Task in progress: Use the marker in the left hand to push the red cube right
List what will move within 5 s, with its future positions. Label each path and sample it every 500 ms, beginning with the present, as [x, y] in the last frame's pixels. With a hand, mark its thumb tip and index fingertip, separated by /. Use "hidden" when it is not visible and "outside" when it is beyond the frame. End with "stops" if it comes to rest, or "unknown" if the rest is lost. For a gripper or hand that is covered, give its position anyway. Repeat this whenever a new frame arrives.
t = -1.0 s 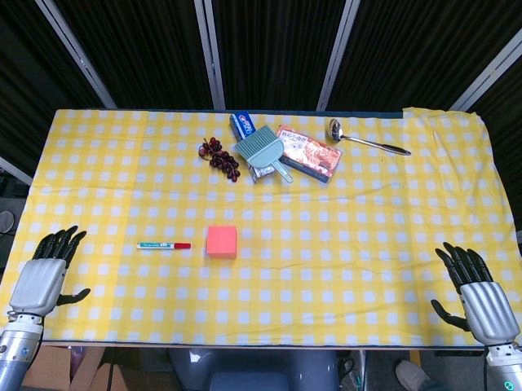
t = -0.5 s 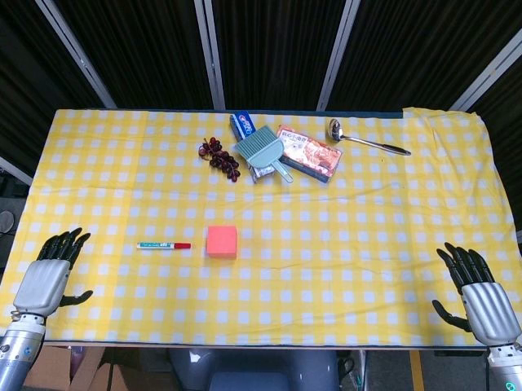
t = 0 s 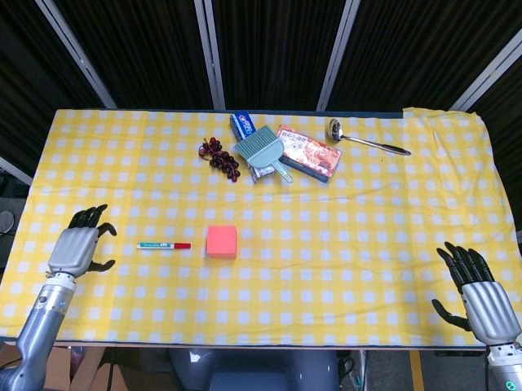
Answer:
marker with red cap: [164, 245] [164, 245] [164, 245] [164, 245] [170, 243] [185, 240] [207, 241] [231, 240] [250, 242] [263, 249] [276, 252]
red cube: [222, 242] [222, 242] [222, 242] [222, 242] [222, 242] [227, 243] [247, 246] [270, 249] [289, 254] [302, 262] [315, 267]
left robot hand: [114, 261]/[115, 235] [138, 253]/[139, 238] [151, 253]/[151, 240] [158, 250]/[158, 241] [164, 247]/[164, 239] [180, 244]/[181, 237] [203, 245]/[203, 238] [224, 243]/[225, 236] [242, 245]/[243, 237] [255, 251]/[257, 243] [268, 254]/[271, 246]

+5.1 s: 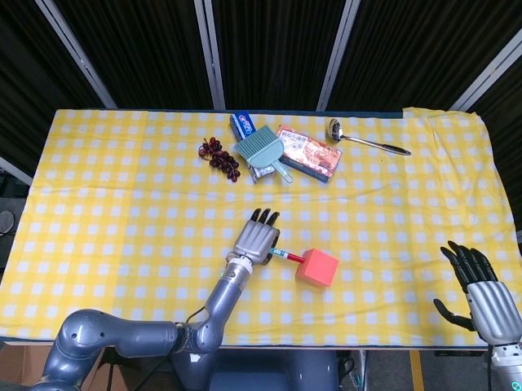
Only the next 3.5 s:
marker with red cap: [279, 253] [295, 258] [305, 262] [304, 264] [295, 263] [290, 264] stops
red cube: [317, 268] [333, 275] [343, 281] [343, 282] [338, 280] stops
left robot hand: [271, 254]/[273, 246] [286, 259]/[288, 251] [296, 264]/[298, 256] [295, 265]/[297, 257] [283, 264]/[289, 249] [274, 264]/[284, 239] [209, 256]/[221, 204] [120, 283]/[121, 225]

